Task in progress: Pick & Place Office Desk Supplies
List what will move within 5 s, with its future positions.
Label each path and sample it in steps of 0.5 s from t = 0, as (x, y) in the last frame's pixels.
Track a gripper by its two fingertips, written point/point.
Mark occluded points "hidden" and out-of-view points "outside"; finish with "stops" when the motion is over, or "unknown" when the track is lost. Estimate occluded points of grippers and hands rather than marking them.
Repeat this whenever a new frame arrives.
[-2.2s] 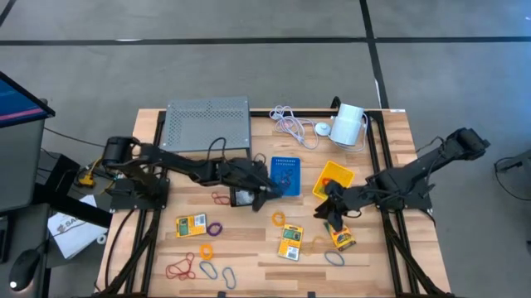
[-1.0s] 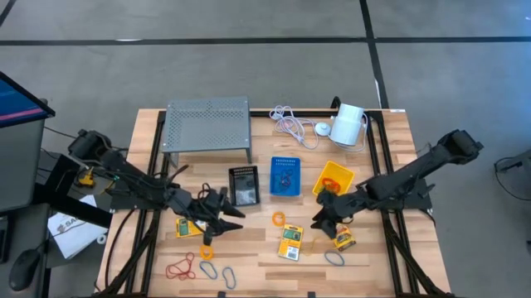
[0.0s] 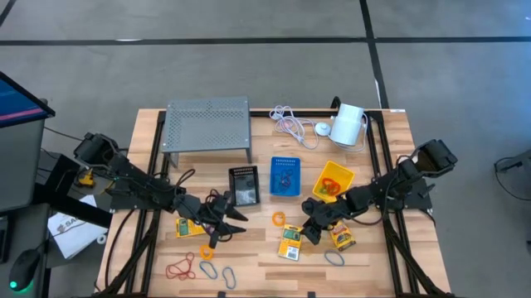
yellow crayon box: (290, 243) (290, 243) (290, 243) (289, 245) (288, 246) (285, 245) (286, 224) (287, 213) (288, 209) (288, 206) (287, 204)
robot's left gripper: (248, 221)/(246, 231) (248, 221)/(246, 231) (248, 221)/(246, 231) (248, 221)/(246, 231) (248, 221)/(246, 231) (248, 221)/(246, 231) (248, 221)/(246, 230) (249, 217)/(248, 226) (259, 193)/(259, 205) (267, 187)/(267, 202) (284, 194)/(282, 209)
robot's right gripper: (300, 233)/(303, 228) (302, 233)/(305, 227) (300, 232)/(303, 227) (296, 237)/(299, 232) (298, 235)/(298, 235) (296, 235)/(296, 235) (297, 224)/(297, 224) (299, 211)/(299, 211) (304, 206)/(304, 206) stops

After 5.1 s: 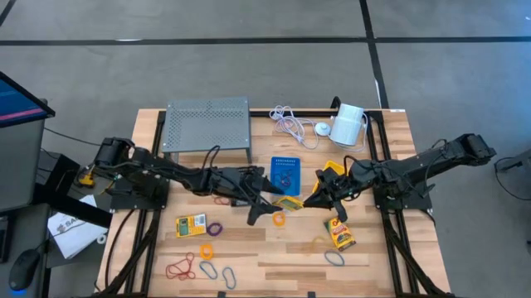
yellow crayon box: (287, 204) (288, 204) (288, 204) (289, 204) (289, 204) (273, 191) (252, 184) (245, 181) (247, 183) (249, 186) (251, 188)
robot's left gripper: (284, 194)/(283, 209) (284, 197)/(283, 206) (283, 202)/(283, 203) (283, 201)/(283, 203) (283, 202)/(282, 203) (263, 190)/(264, 191) (241, 179)/(241, 181) (239, 182)/(240, 183) (241, 186)/(242, 187) (245, 188)/(246, 189) (244, 189)/(247, 192)
robot's right gripper: (303, 205)/(303, 205) (303, 205)/(303, 205) (303, 206)/(303, 205) (304, 207)/(301, 200) (308, 193)/(305, 184) (314, 190)/(311, 182) (314, 191)/(311, 183) (314, 191)/(311, 184) (314, 191)/(311, 184) (315, 194)/(312, 187) (315, 196)/(313, 189)

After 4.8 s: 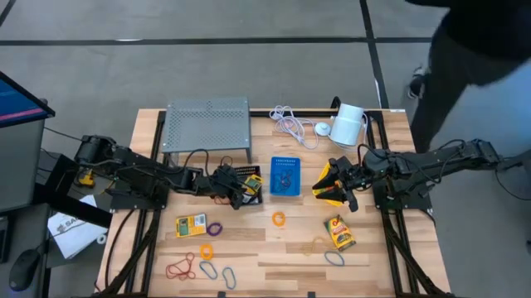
robot's left gripper: (245, 188)/(246, 190) (244, 189)/(247, 193) (240, 179)/(244, 185) (238, 188)/(241, 194) (212, 211)/(214, 218) (194, 227)/(200, 231) (209, 225)/(212, 232) (220, 225)/(220, 232) (218, 220)/(219, 227) (219, 221)/(220, 225) (224, 223)/(224, 223)

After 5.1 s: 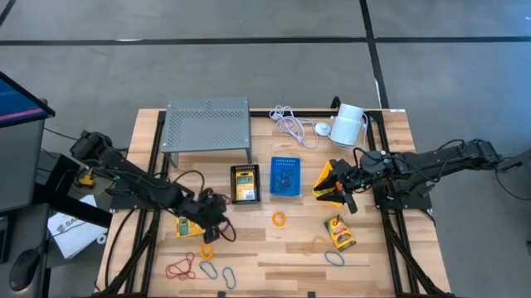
purple hair tie: (222, 225) (233, 193) (244, 169) (254, 171) (261, 171) (263, 169) (264, 169) (264, 170) (265, 170) (265, 172) (270, 173)
robot's left gripper: (226, 219)/(226, 219) (234, 171)/(234, 171) (245, 164)/(246, 164) (254, 166)/(255, 167) (265, 164)/(265, 164) (268, 164)/(268, 164) (269, 164)/(269, 164) (269, 164)/(269, 164) (269, 166)/(269, 166) (269, 165)/(269, 169) (266, 159)/(266, 169)
robot's right gripper: (316, 199)/(314, 191) (310, 180)/(309, 173) (289, 177)/(289, 170) (263, 178)/(264, 171) (268, 179)/(268, 171) (268, 179)/(268, 172) (268, 179)/(268, 171) (264, 180)/(263, 172) (257, 181)/(256, 179) (257, 182)/(257, 181) (266, 179)/(266, 179)

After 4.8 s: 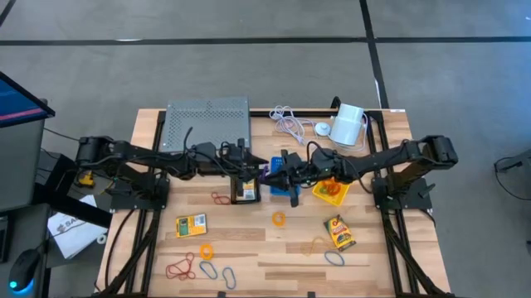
purple hair tie: (265, 173) (279, 173) (308, 159) (331, 168) hidden hidden hidden hidden hidden hidden hidden
robot's left gripper: (269, 163)/(269, 170) (258, 158)/(258, 168) (252, 164)/(252, 173) (249, 168)/(250, 177) (249, 169)/(249, 178) (249, 169)/(249, 178) (249, 169)/(249, 178) (249, 169)/(249, 178) (251, 177)/(250, 187) (266, 200)/(264, 210) (268, 220)/(264, 228)
robot's right gripper: (261, 180)/(261, 180) (276, 176)/(276, 176) (307, 165)/(307, 165) (330, 173)/(330, 173) (336, 182)/(336, 182) (335, 189)/(335, 189) (334, 193)/(338, 188) (328, 190)/(335, 183) (320, 191)/(322, 185) stops

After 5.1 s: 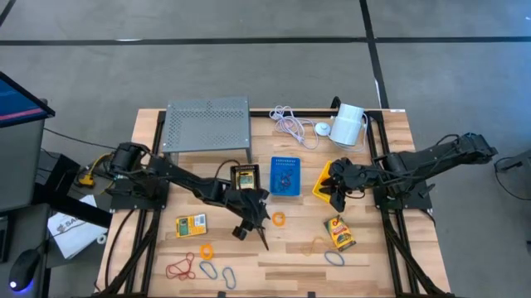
orange hair tie: (279, 219) (279, 219) (279, 219) (278, 219) (275, 220) (262, 201) (254, 187) (262, 193) stops
robot's left gripper: (269, 220)/(265, 228) (274, 217)/(270, 225) (276, 217)/(272, 225) (274, 219)/(271, 223) (270, 223)/(270, 223) (272, 213)/(272, 213) (254, 191)/(254, 191) (264, 201)/(264, 201) stops
robot's right gripper: (319, 190)/(321, 184) (318, 190)/(320, 184) (317, 190)/(319, 184) (317, 191)/(318, 185) (317, 192)/(318, 186) (311, 195)/(311, 189) (303, 189)/(302, 182) (277, 188)/(277, 177) (263, 188)/(263, 175) (264, 194)/(263, 181) (263, 193)/(262, 182)

